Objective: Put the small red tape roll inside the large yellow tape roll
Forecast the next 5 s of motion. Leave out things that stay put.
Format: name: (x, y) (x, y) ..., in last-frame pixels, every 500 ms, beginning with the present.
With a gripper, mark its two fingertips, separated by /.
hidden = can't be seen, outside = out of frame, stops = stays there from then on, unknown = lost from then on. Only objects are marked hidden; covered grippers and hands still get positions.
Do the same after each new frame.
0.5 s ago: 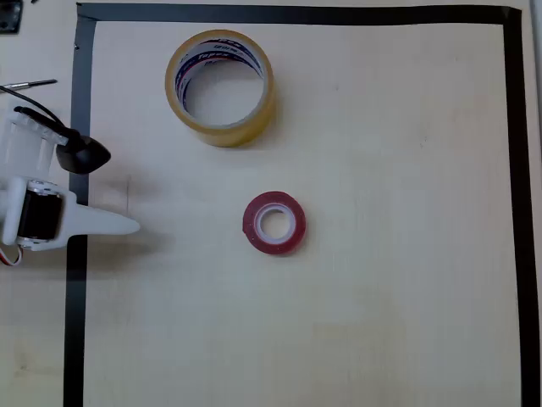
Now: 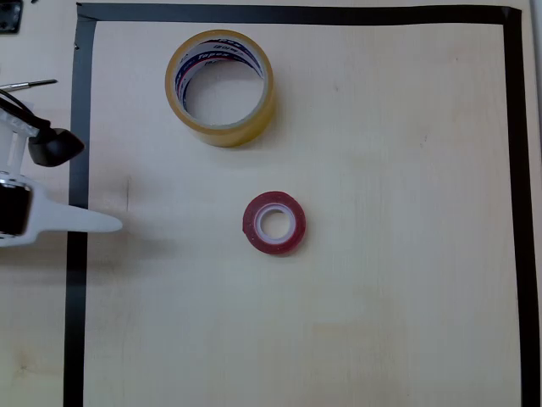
small red tape roll: (274, 223) (274, 223) (274, 223) (274, 223) (274, 223) (261, 208) (247, 193) (234, 170) (220, 120) (207, 69) (213, 80)
gripper: (112, 221)/(120, 224) (166, 213)/(188, 211) (228, 223)/(253, 221) (245, 239)/(269, 239) (242, 233)/(266, 230) (241, 229)/(253, 226) (231, 223)/(243, 219) (192, 176)/(205, 171) (147, 100)/(158, 91) (186, 95)/(197, 86) (189, 106)/(199, 98)

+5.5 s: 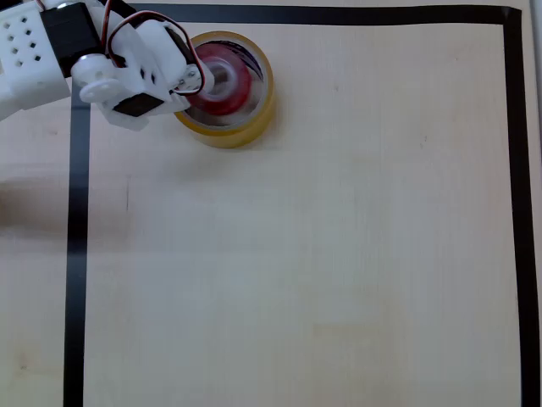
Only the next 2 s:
small red tape roll: (218, 80) (228, 87) stops
gripper: (189, 104)/(203, 94) (199, 102)/(219, 87) (159, 138)/(173, 127) (122, 213)/(130, 215) (130, 212)/(146, 214)

